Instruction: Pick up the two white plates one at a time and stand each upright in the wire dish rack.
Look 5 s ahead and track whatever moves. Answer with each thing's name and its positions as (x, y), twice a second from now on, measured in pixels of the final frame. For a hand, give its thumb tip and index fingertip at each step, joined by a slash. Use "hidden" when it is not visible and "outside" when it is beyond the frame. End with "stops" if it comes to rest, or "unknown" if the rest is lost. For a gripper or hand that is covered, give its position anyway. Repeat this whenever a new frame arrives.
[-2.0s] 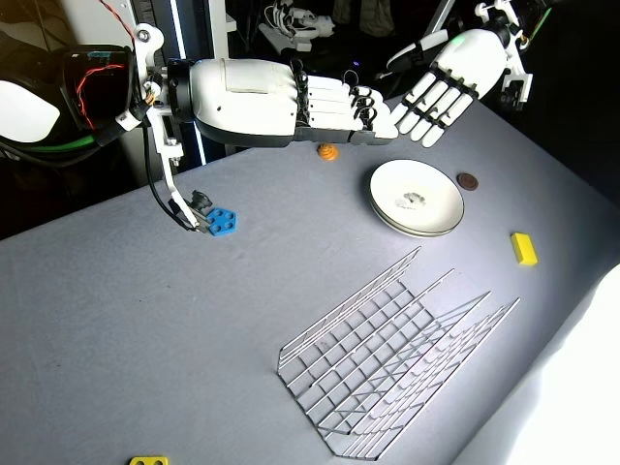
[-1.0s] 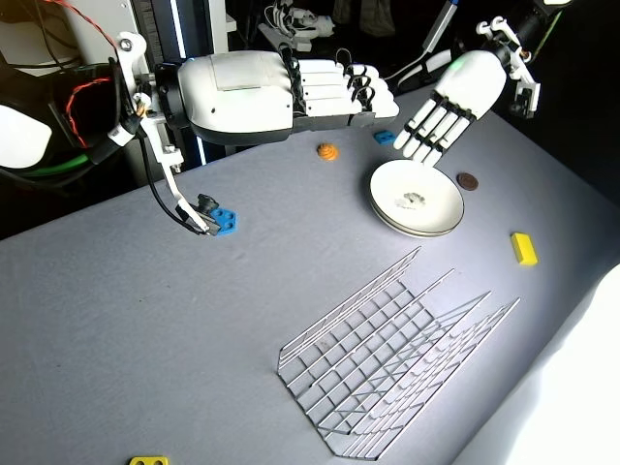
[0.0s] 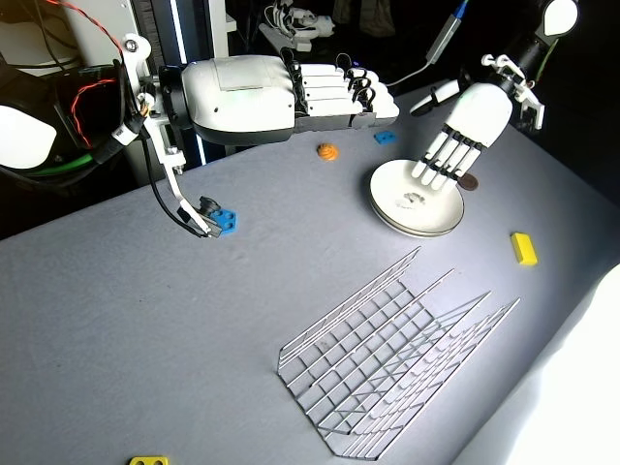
white plate: (417, 197) (417, 197) (417, 197) (417, 197) (411, 201) (404, 205) stops
left robot hand: (285, 132)/(396, 109) (285, 131)/(395, 108) (285, 130)/(396, 106) (283, 134)/(391, 113) (294, 167)/(400, 126) (305, 200)/(408, 139) (326, 216)/(426, 154) (353, 221)/(450, 169) (366, 224)/(450, 182) (369, 227)/(436, 192) (368, 220)/(426, 192)
right robot hand: (411, 112)/(415, 175) (414, 113)/(417, 177) (415, 117)/(417, 179) (414, 118)/(414, 180) (404, 123)/(402, 187) (393, 129)/(391, 195) (388, 132)/(387, 198) (386, 135)/(387, 198) (386, 136)/(387, 198) (386, 137)/(387, 198) (390, 125)/(397, 186)

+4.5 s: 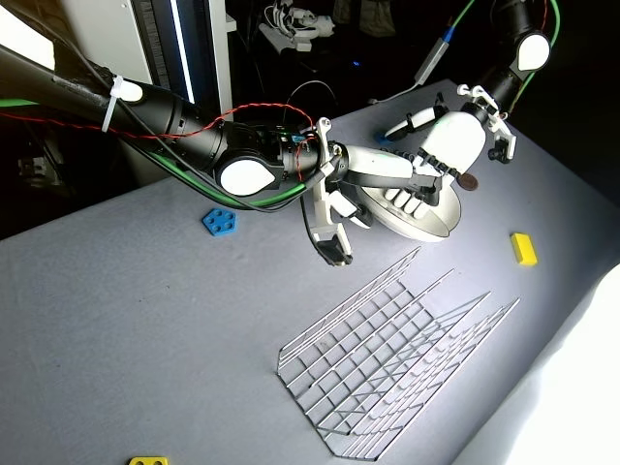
white plate: (402, 206) (400, 204) (399, 202) (397, 200) (403, 193) (406, 193) (407, 177) (418, 164) (427, 164) (435, 186) (438, 211)
left robot hand: (369, 227)/(436, 192) (368, 220)/(426, 192) (367, 214)/(417, 192) (366, 207)/(407, 192) (373, 186)/(408, 176) (380, 174)/(413, 172) (388, 154)/(421, 160) (397, 137)/(431, 145) (407, 133)/(443, 142) (418, 153)/(456, 161) (426, 175)/(465, 186)
right robot hand: (386, 137)/(387, 198) (390, 125)/(397, 186) (395, 113)/(406, 174) (400, 102)/(415, 162) (418, 84)/(444, 149) (428, 80)/(452, 146) (438, 74)/(452, 144) stops

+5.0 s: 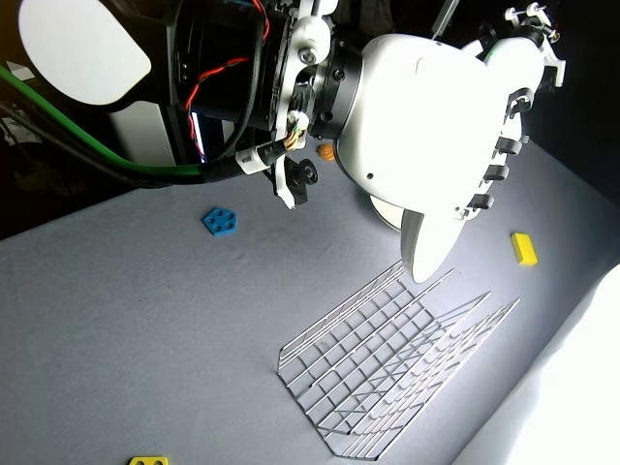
white plate: (438, 211) (439, 256) (434, 282) (423, 301) (416, 320) (406, 338) (399, 347) stops
left robot hand: (426, 175)/(465, 186) (430, 212)/(474, 226) (425, 238)/(471, 258) (414, 267)/(460, 292) (406, 291)/(450, 318) (400, 309)/(439, 337) (398, 317)/(433, 342) (398, 317)/(433, 344) (414, 298)/(458, 352) (434, 275)/(496, 347) (433, 211)/(513, 232)
right robot hand: (438, 76)/(451, 146) (425, 89)/(449, 148) (409, 104)/(430, 164) (400, 115)/(415, 179) (405, 123)/(422, 187) (410, 126)/(427, 189) (411, 128)/(427, 189) (413, 130)/(429, 190) stops

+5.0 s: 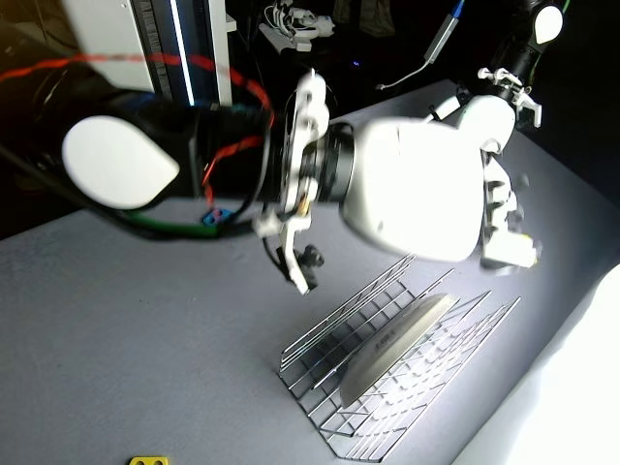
white plate: hidden hidden (432, 199) (432, 199) (432, 199) (432, 199) (432, 199) (430, 199) (426, 201) (421, 204) (419, 204)
left robot hand: (433, 211)/(513, 232) (410, 202)/(486, 198) (387, 194)/(459, 163) (390, 204)/(462, 180) (392, 214)/(465, 197) (393, 218)/(468, 198) (400, 219)/(454, 203) (401, 213)/(444, 202) (397, 209)/(435, 202) (393, 205)/(430, 202) (393, 197)/(429, 198)
right robot hand: (415, 129)/(432, 192) (411, 130)/(432, 193) (407, 132)/(431, 194) (408, 132)/(432, 194) (409, 132)/(432, 194) (409, 133)/(432, 194) (409, 133)/(432, 194) (409, 132)/(433, 194) (414, 127)/(439, 190) (422, 116)/(451, 181) (430, 108)/(462, 172)

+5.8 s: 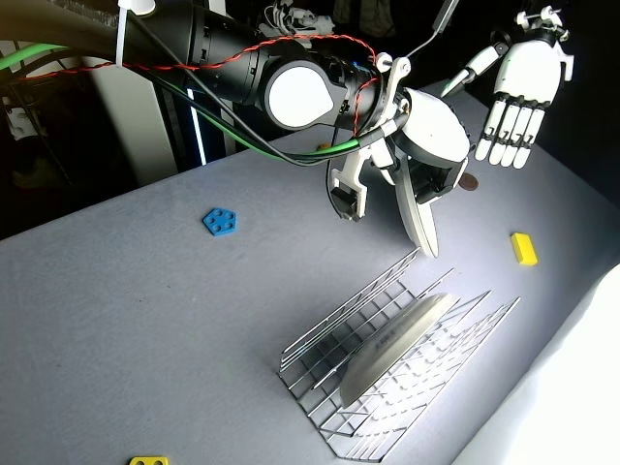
white plate: (417, 204) (430, 203) (444, 202) (454, 208) (449, 228) (451, 234) (438, 251) (420, 267) stops
left robot hand: (394, 185)/(427, 192) (411, 181)/(444, 192) (427, 177)/(461, 192) (440, 181)/(473, 198) (437, 205)/(471, 221) (439, 215)/(475, 230) (433, 228)/(480, 247) (429, 235)/(494, 262) (422, 228)/(486, 246) (415, 221)/(477, 230) (406, 215)/(468, 218)
right robot hand: (442, 95)/(480, 159) (444, 95)/(481, 159) (446, 96)/(482, 160) (448, 96)/(483, 160) (449, 97)/(484, 161) (449, 98)/(484, 161) (448, 98)/(484, 161) (448, 98)/(484, 161) (443, 95)/(475, 163) (439, 92)/(466, 165) (433, 89)/(455, 165)

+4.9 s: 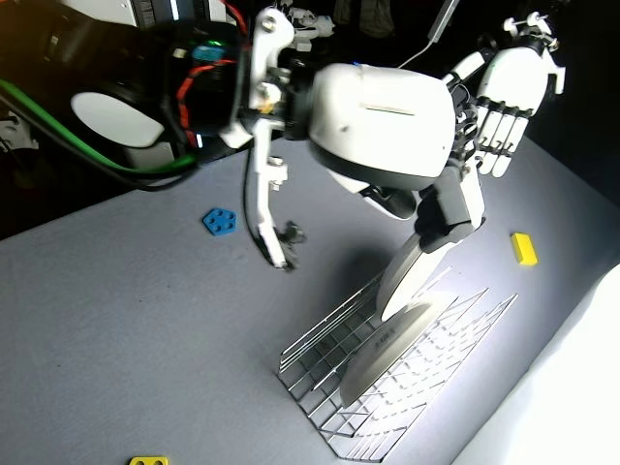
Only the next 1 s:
left robot hand: (409, 215)/(471, 217) (393, 213)/(457, 220) (378, 210)/(444, 223)
right robot hand: (436, 89)/(458, 167) (419, 87)/(440, 157) (402, 85)/(421, 147)

